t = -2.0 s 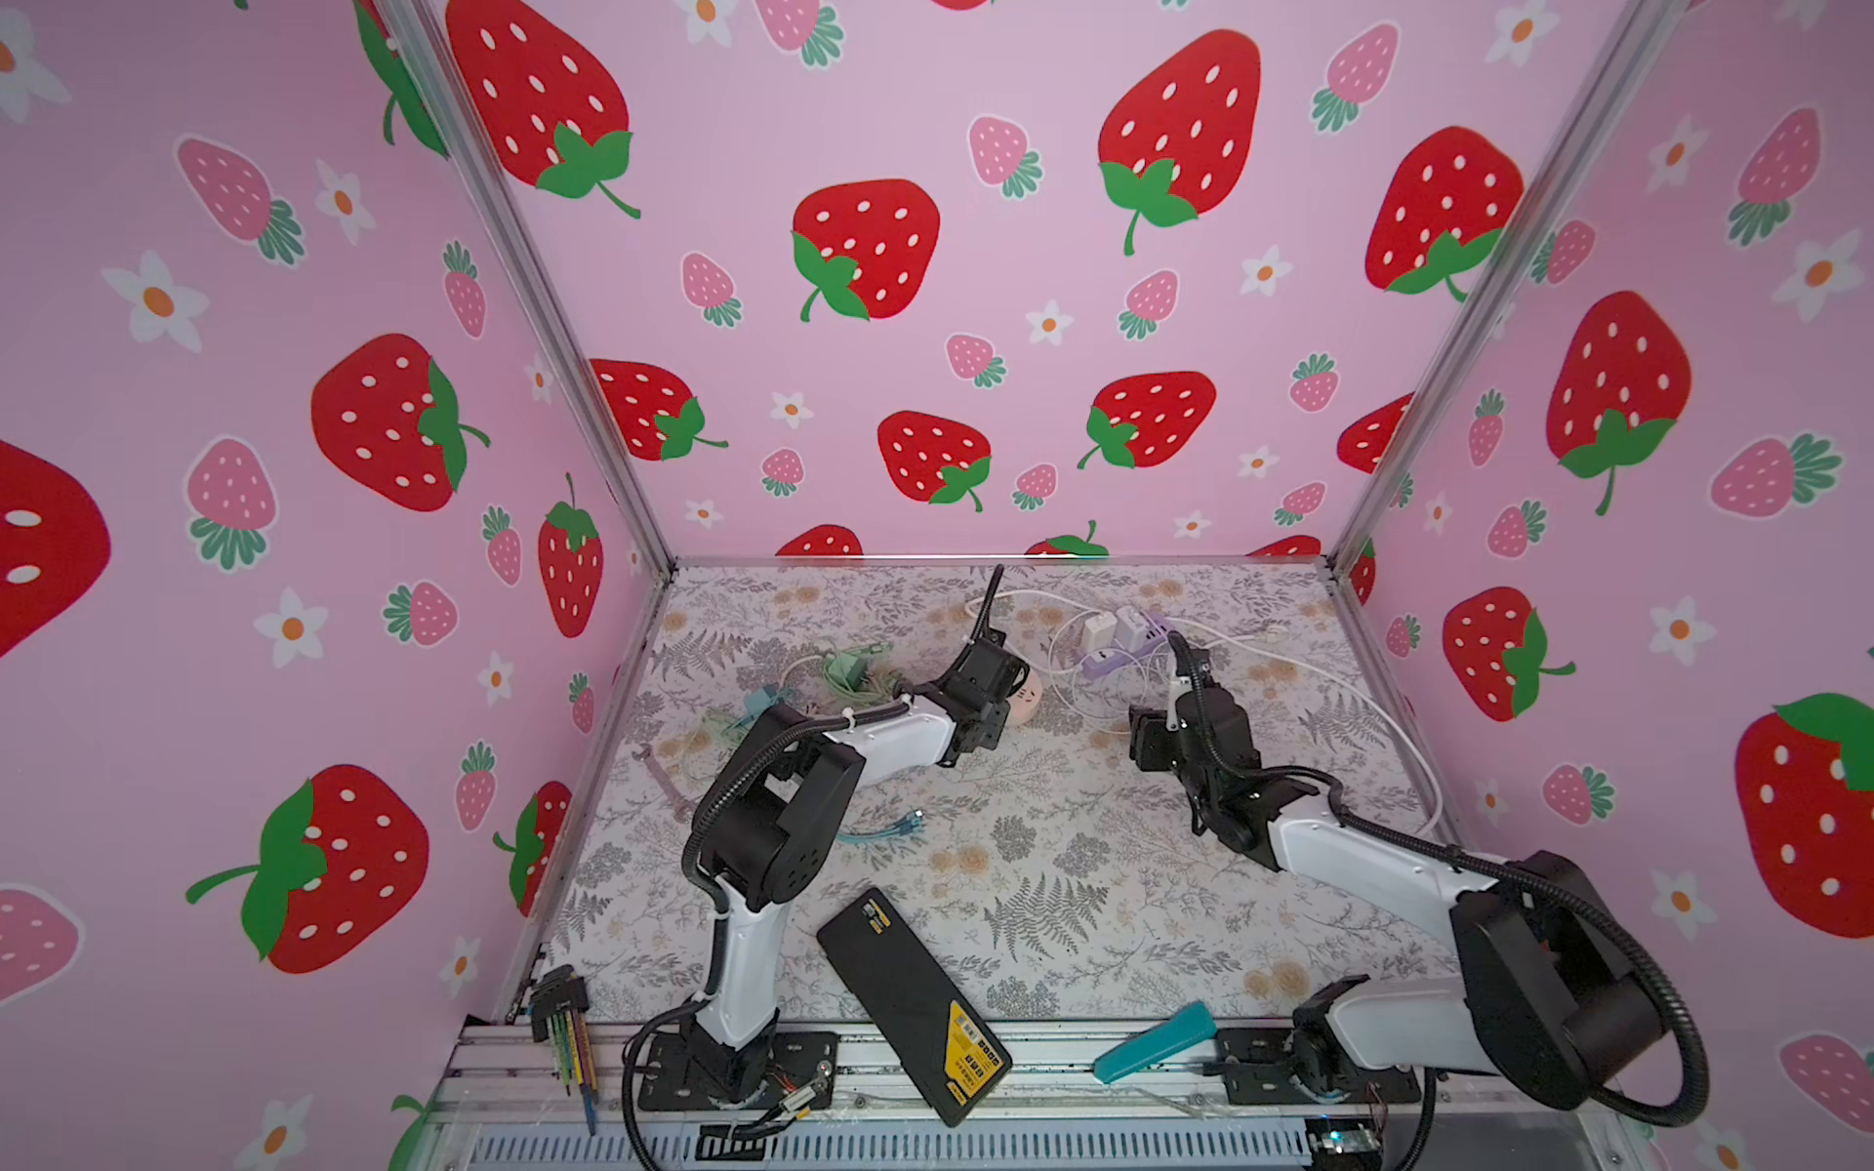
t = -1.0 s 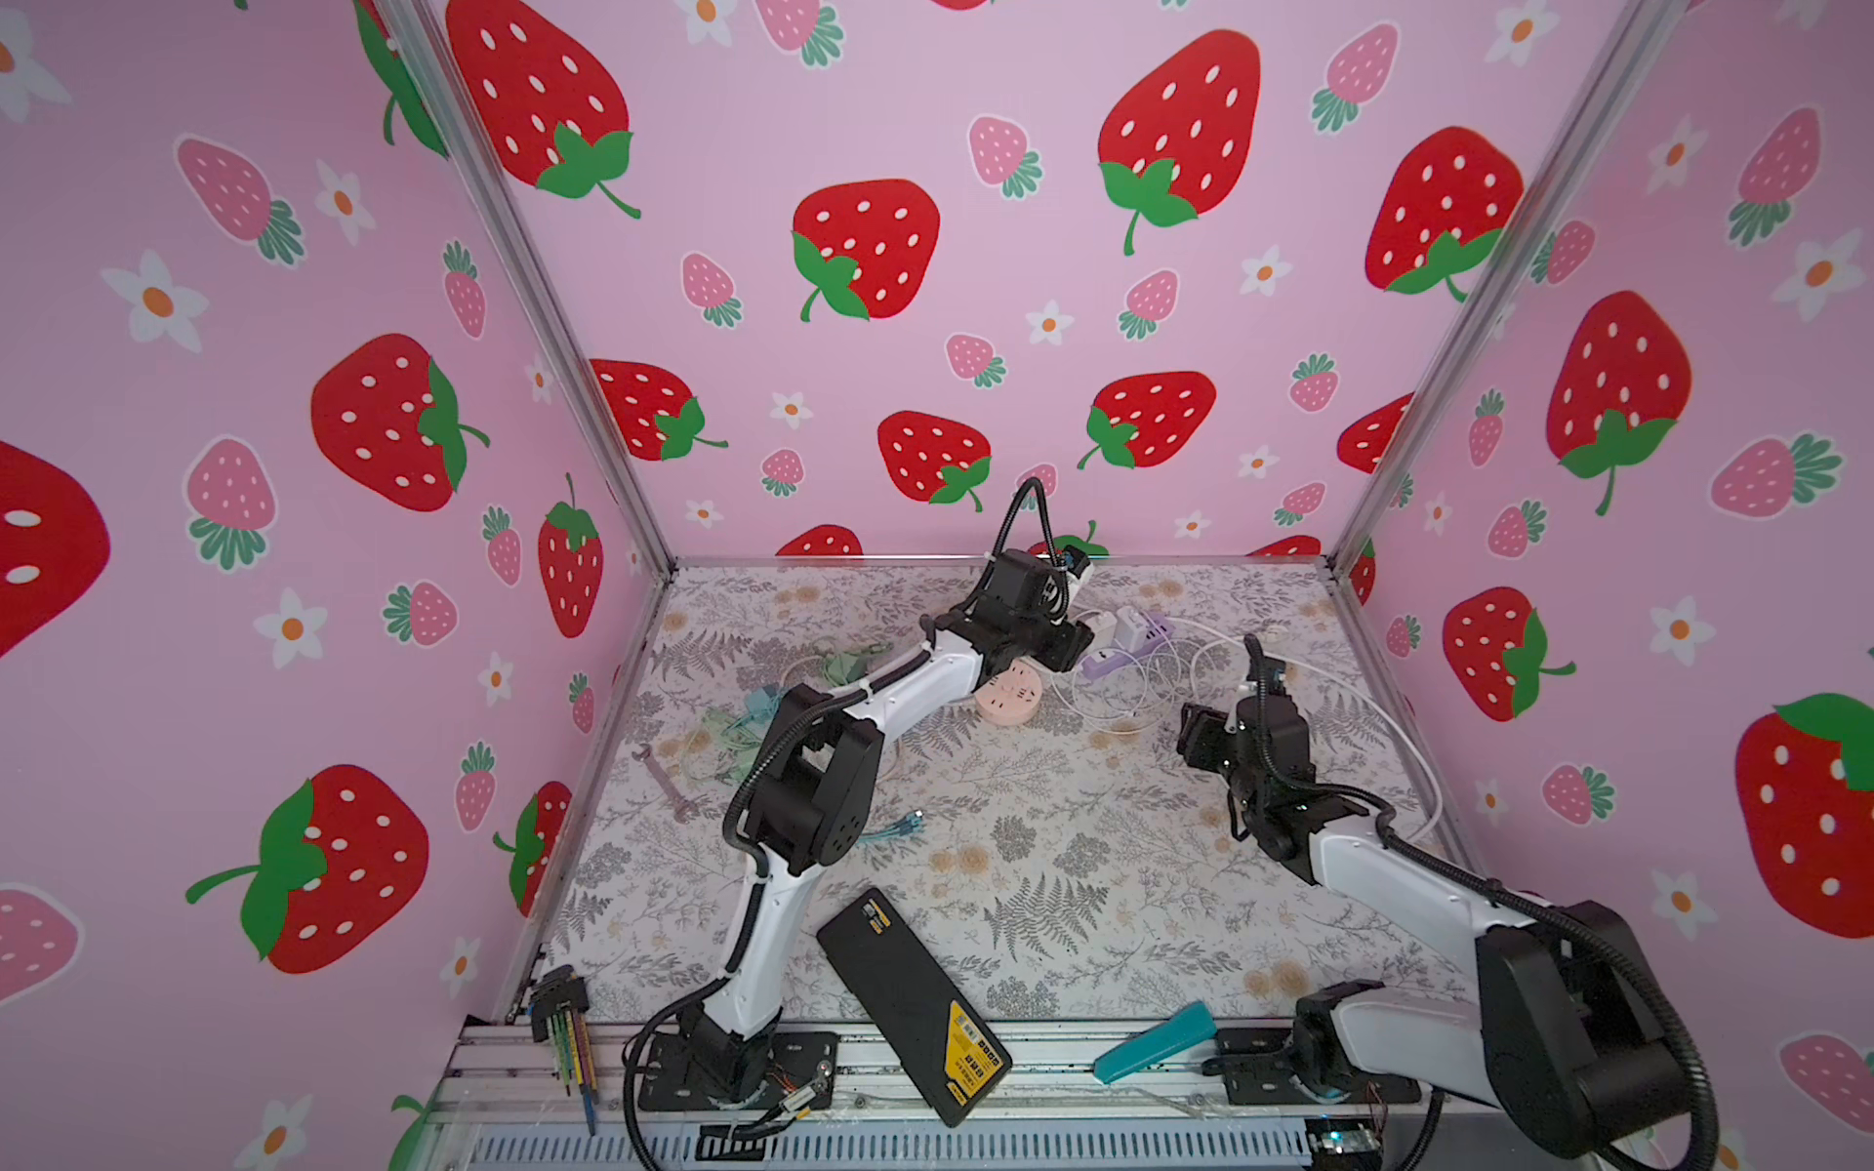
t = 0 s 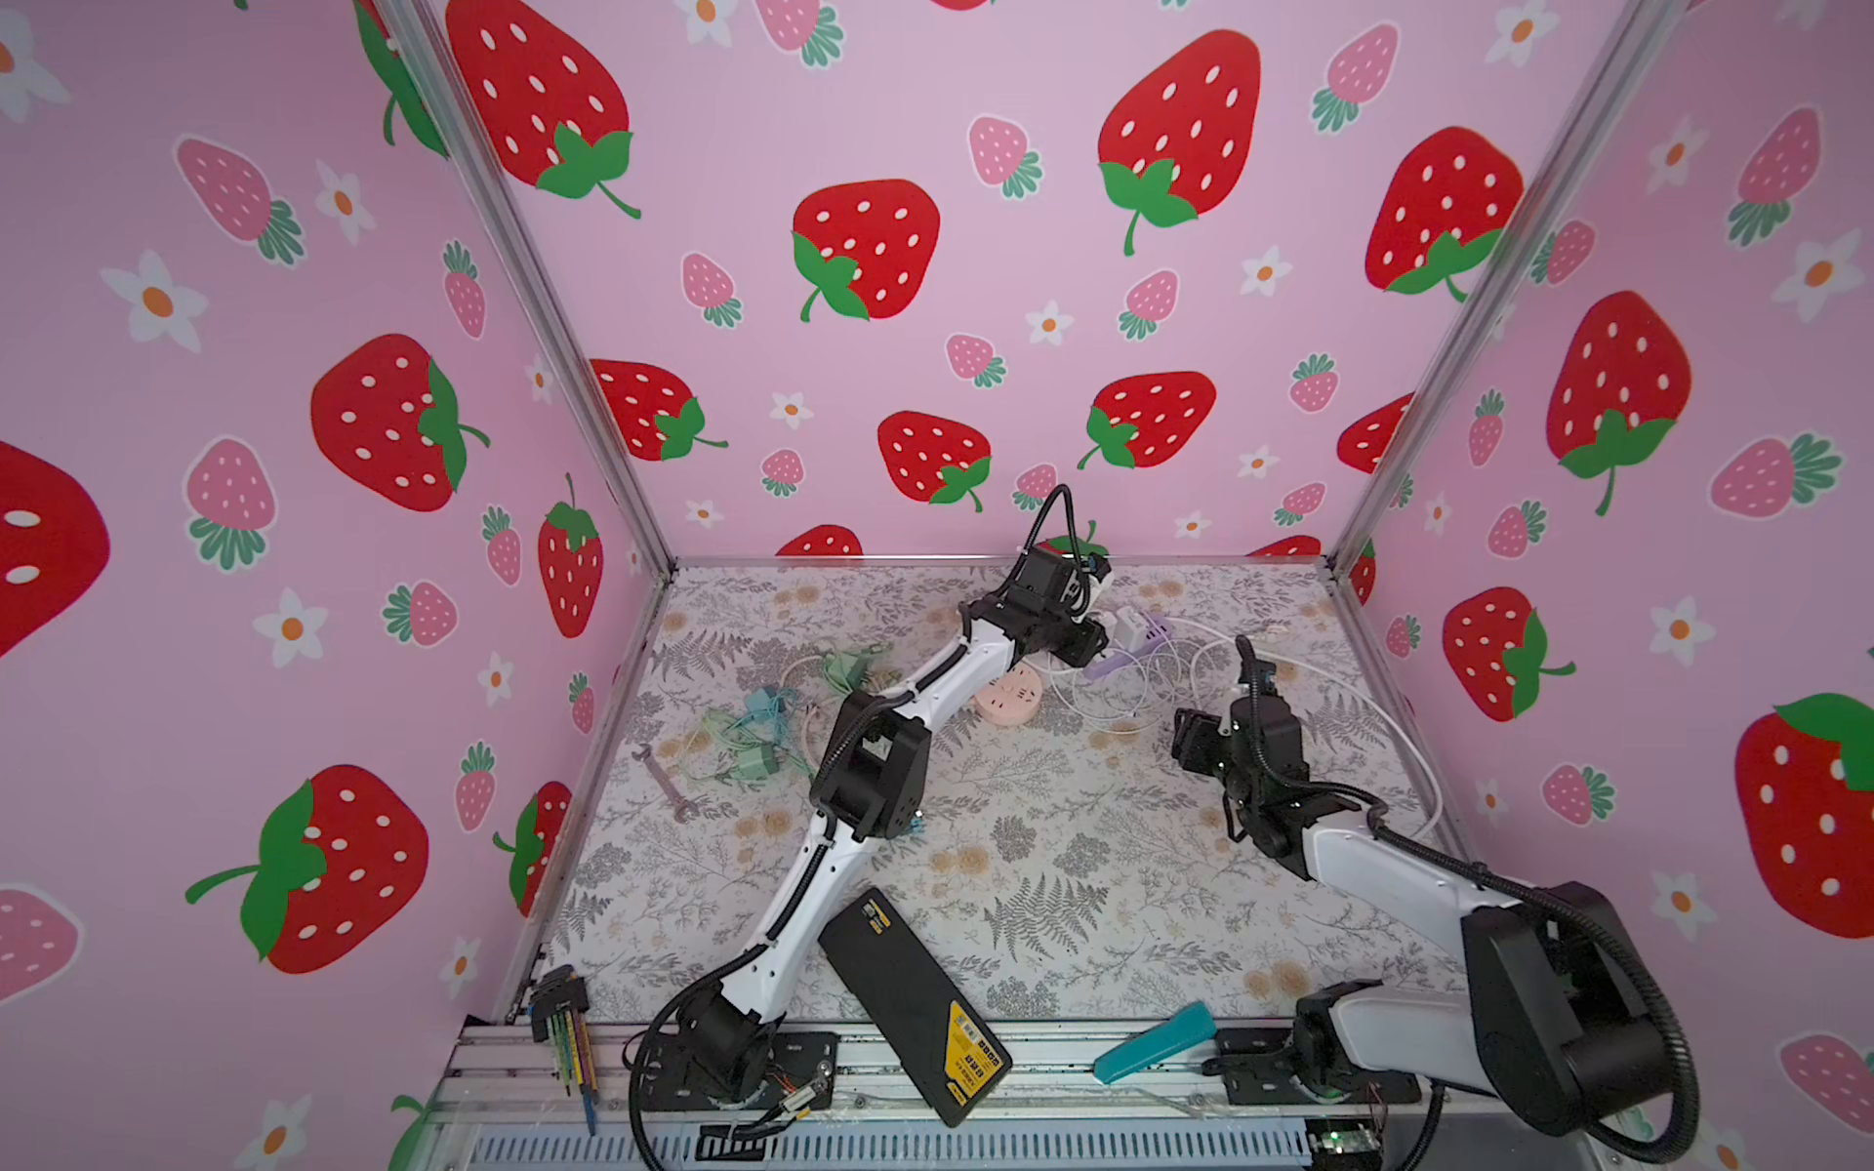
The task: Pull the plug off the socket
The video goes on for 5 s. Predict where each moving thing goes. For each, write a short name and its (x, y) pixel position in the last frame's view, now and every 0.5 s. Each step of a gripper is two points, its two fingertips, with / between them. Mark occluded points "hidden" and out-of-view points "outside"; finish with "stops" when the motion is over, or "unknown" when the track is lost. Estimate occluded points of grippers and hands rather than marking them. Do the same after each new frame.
purple power strip: (1127, 650) (1130, 650) (1144, 672) (1147, 714) (1137, 749) (1122, 764) stops
white square plug: (1130, 629) (1130, 629) (1147, 651) (1152, 694) (1140, 728) (1125, 741) stops
left gripper: (1092, 629)/(1104, 647) (1092, 629)/(1104, 647) (1103, 654)/(1115, 672) (1110, 705)/(1120, 725) (1099, 743)/(1110, 764) (1084, 756)/(1093, 780) (1081, 758)/(1089, 782) (1084, 754)/(1096, 775) (1088, 746)/(1104, 767) stops
right gripper: (1174, 735)/(1186, 711) (1171, 735)/(1183, 711) (1185, 732)/(1197, 709) (1204, 738)/(1218, 711) (1202, 745)/(1215, 716) (1172, 750)/(1175, 721) (1153, 744)/(1150, 716) (1148, 744)/(1145, 717) stops

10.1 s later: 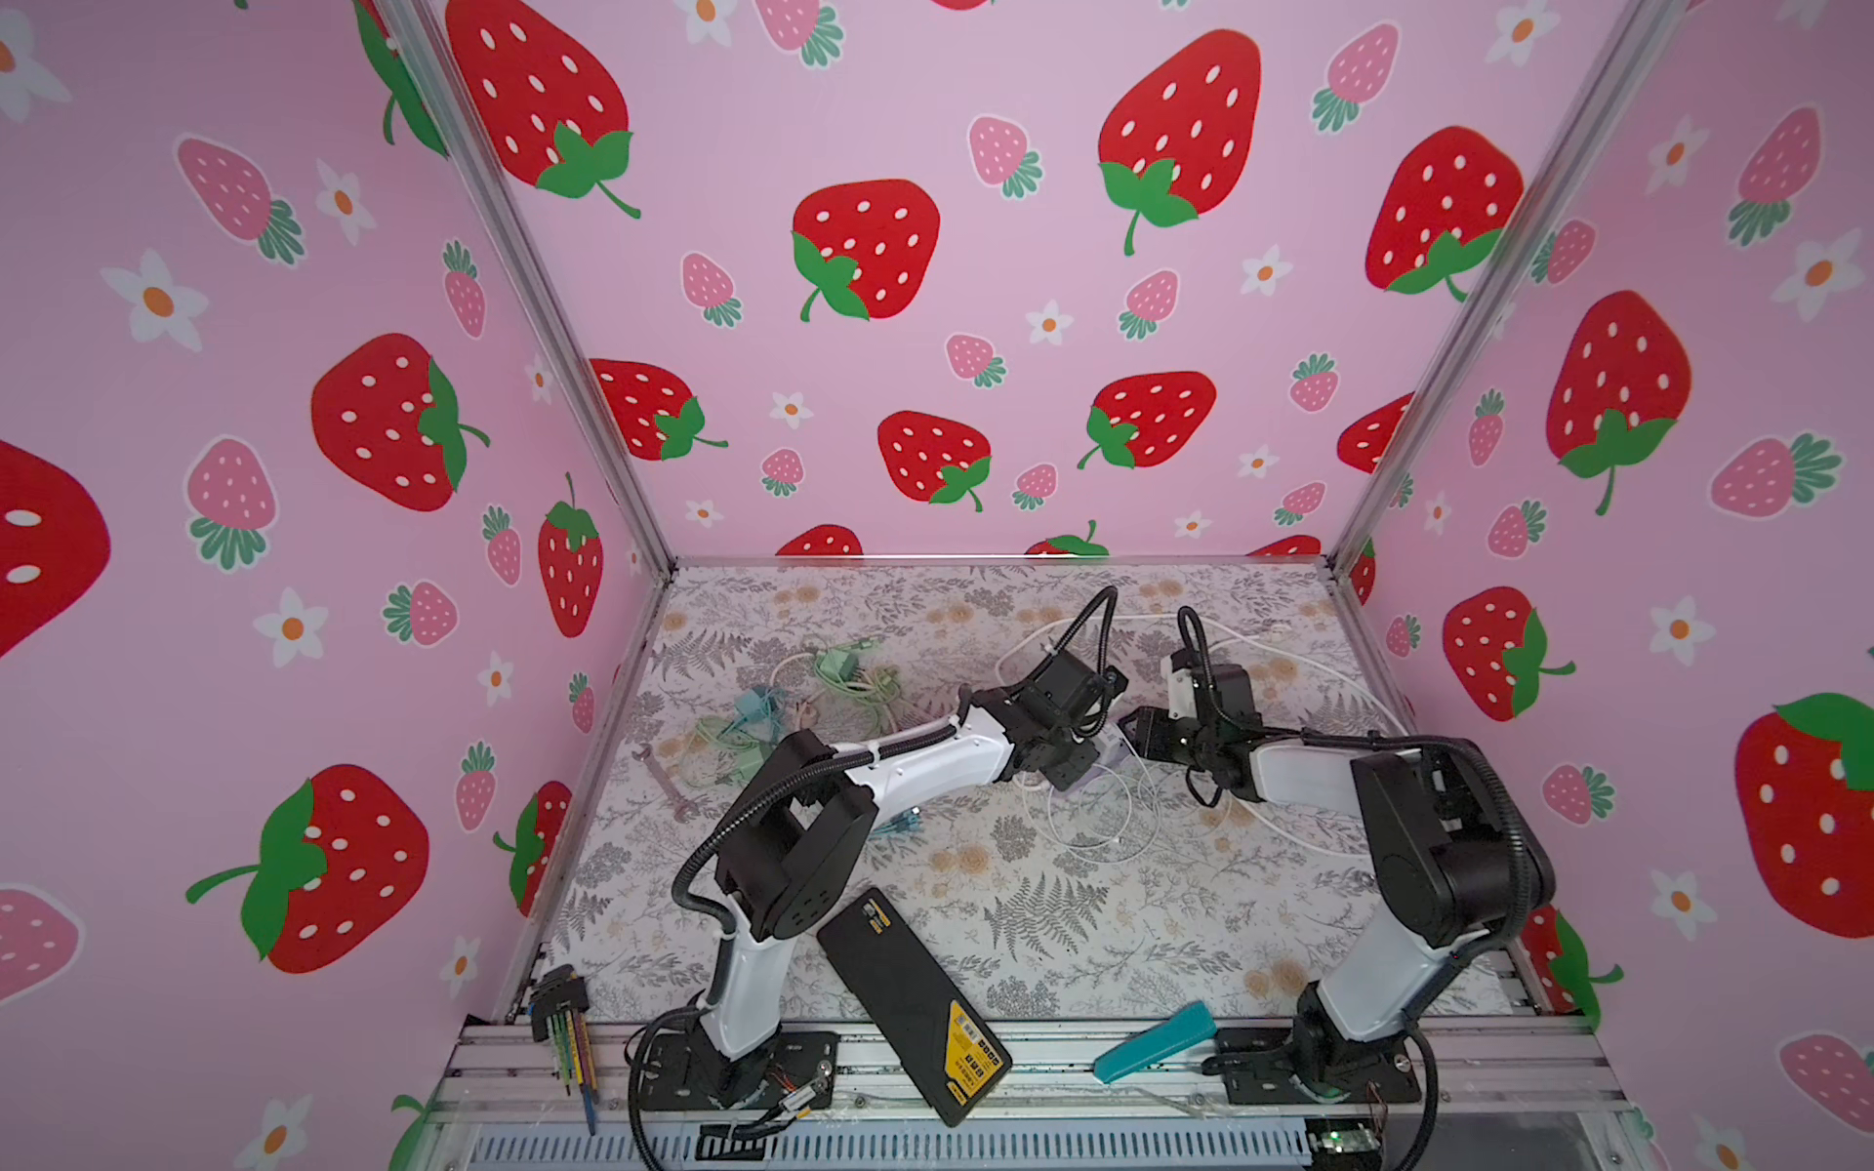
white rectangular plug: hidden hidden hidden (1013, 665) (1006, 663) (991, 663) (974, 666) (963, 667) hidden hidden (957, 667)
left gripper: (1078, 741)/(1095, 758) (1063, 717)/(1081, 732) (1054, 685)/(1075, 700) (1020, 668)/(1040, 665) (996, 661)/(1016, 648) (978, 660)/(997, 649) (960, 663)/(976, 651) (949, 663)/(967, 655) (949, 660)/(975, 660) (997, 688)/(1024, 697) (1078, 738)/(1101, 755)

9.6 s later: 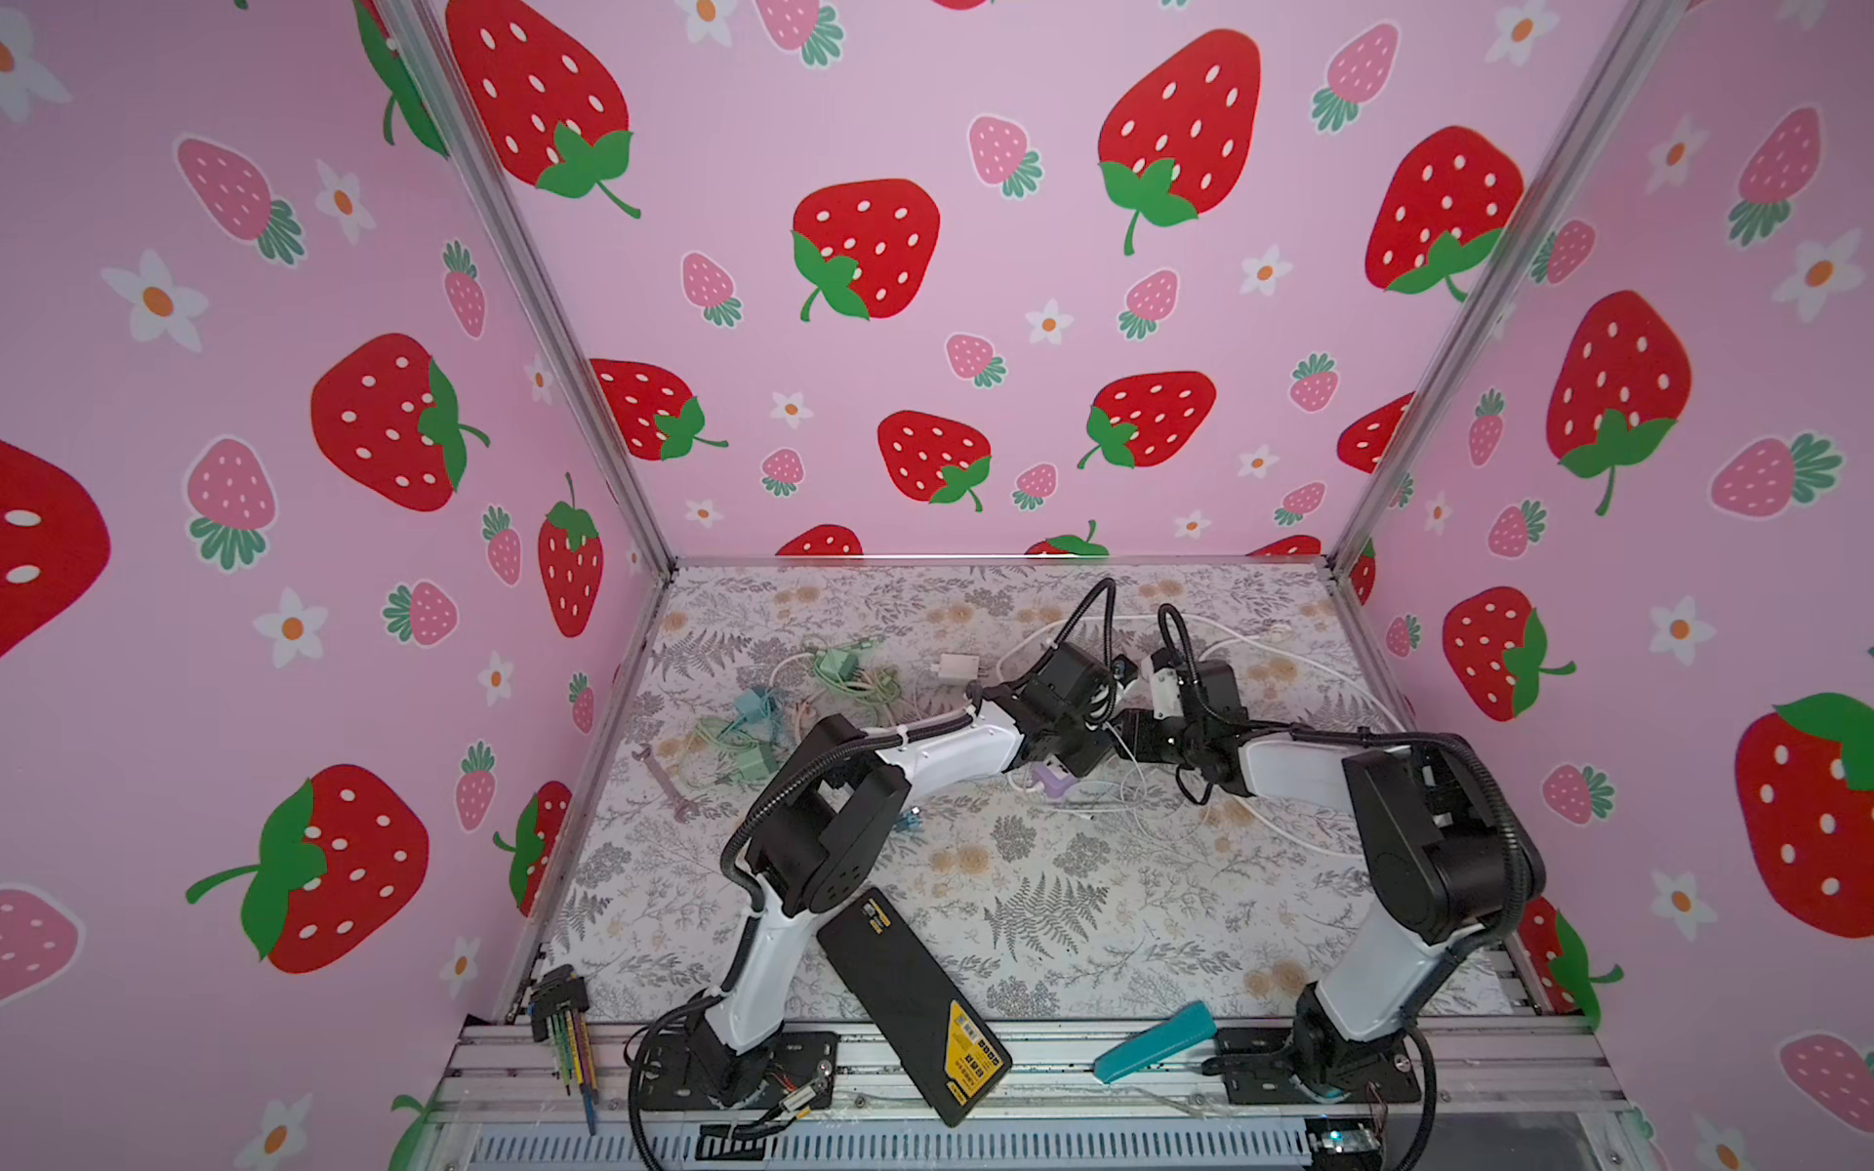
left gripper: (1089, 729)/(1107, 744) (1074, 709)/(1091, 722) (1076, 688)/(1095, 698) (1080, 669)/(1101, 678) (1065, 663)/(1086, 670) (1049, 669)/(1071, 677) (1042, 679)/(1067, 691) (1040, 682)/(1066, 694) (1038, 679)/(1071, 692) (1037, 676)/(1075, 691) (1040, 657)/(1076, 668)

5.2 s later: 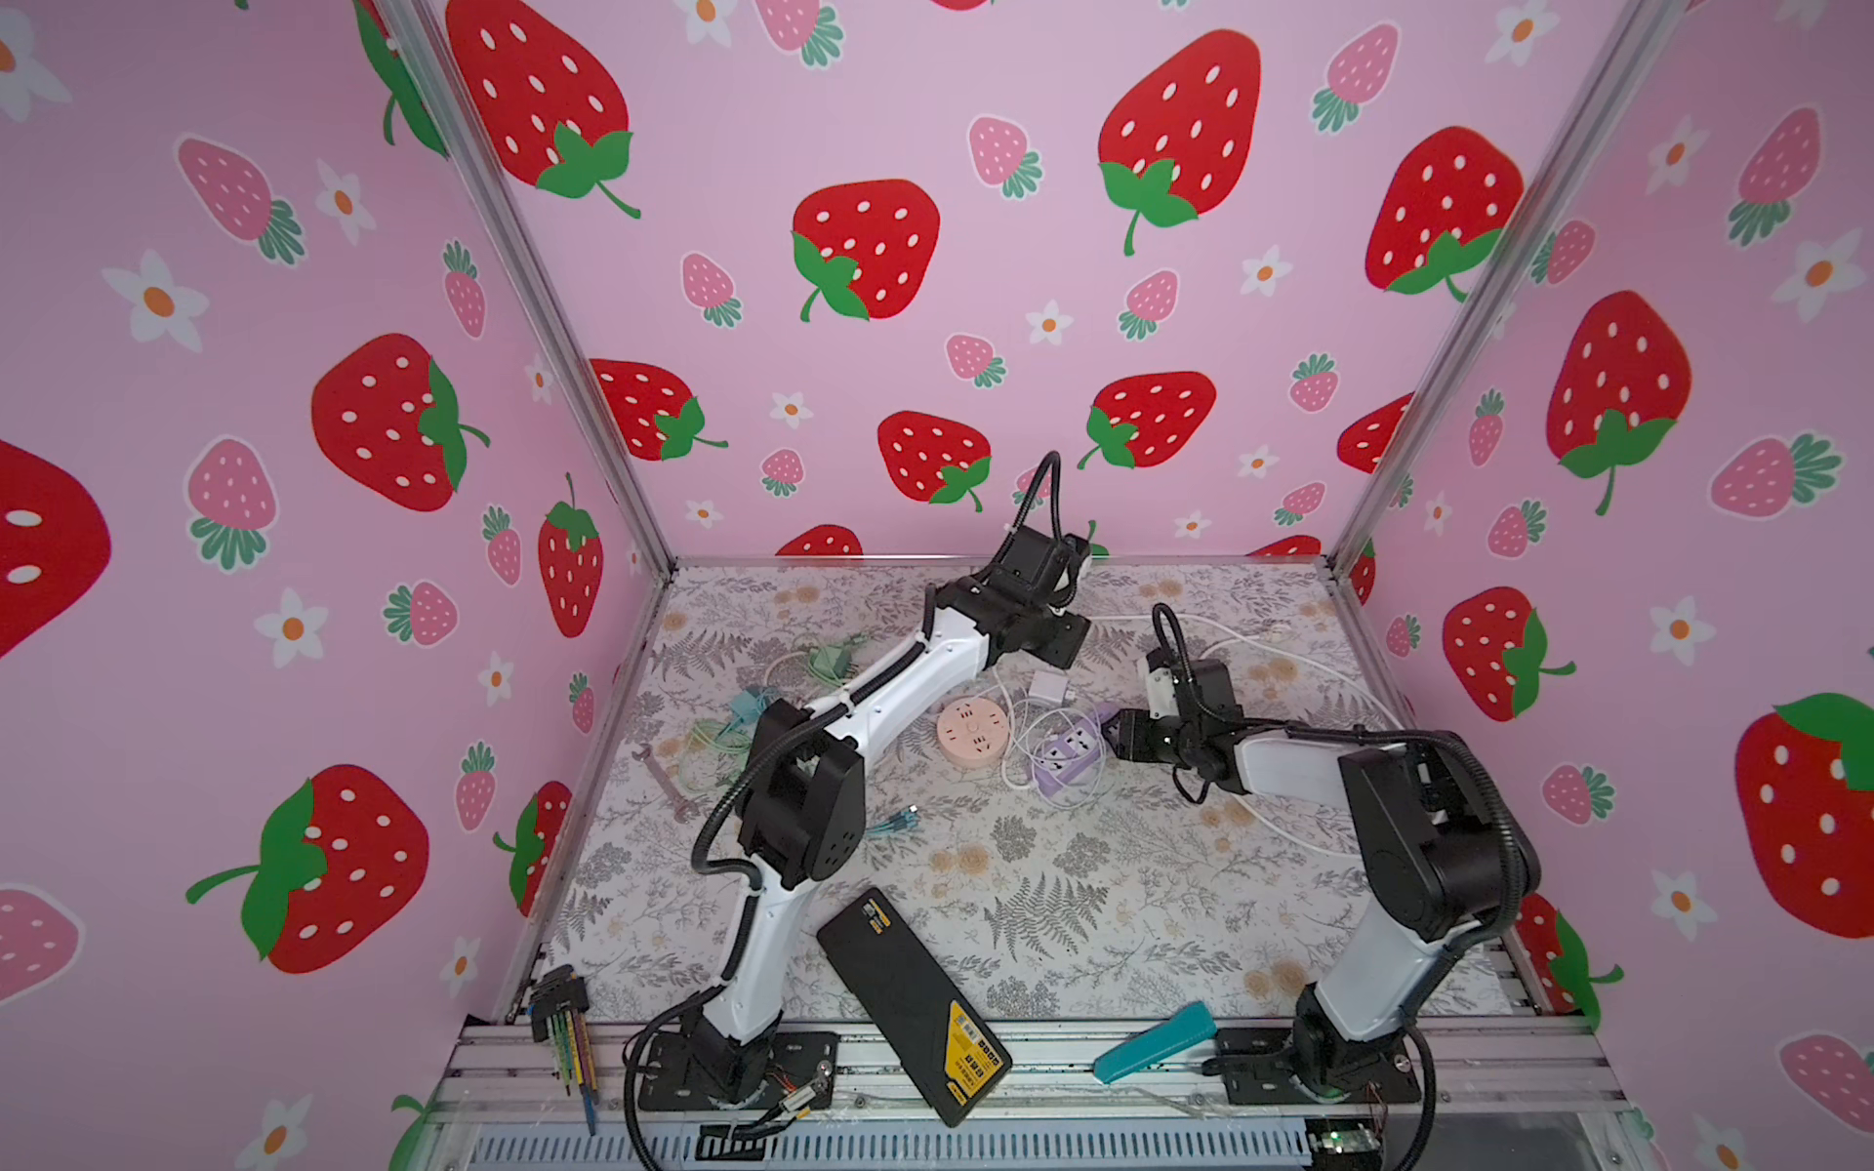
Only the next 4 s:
left gripper: (1043, 644)/(1078, 653) (995, 629)/(1028, 635) (870, 700)/(905, 703) (805, 724)/(861, 722) (740, 748)/(817, 742) (702, 762)/(793, 753) (717, 749)/(808, 738) (722, 740)/(813, 727) (720, 735)/(811, 720)
right gripper: (1116, 749)/(1101, 723) (1116, 752)/(1101, 720) (1119, 749)/(1107, 714) (1177, 731)/(1206, 718) (1236, 713)/(1304, 722) (1264, 723)/(1355, 745) (1258, 719)/(1347, 736) (1252, 711)/(1340, 726) (1247, 703)/(1335, 717)

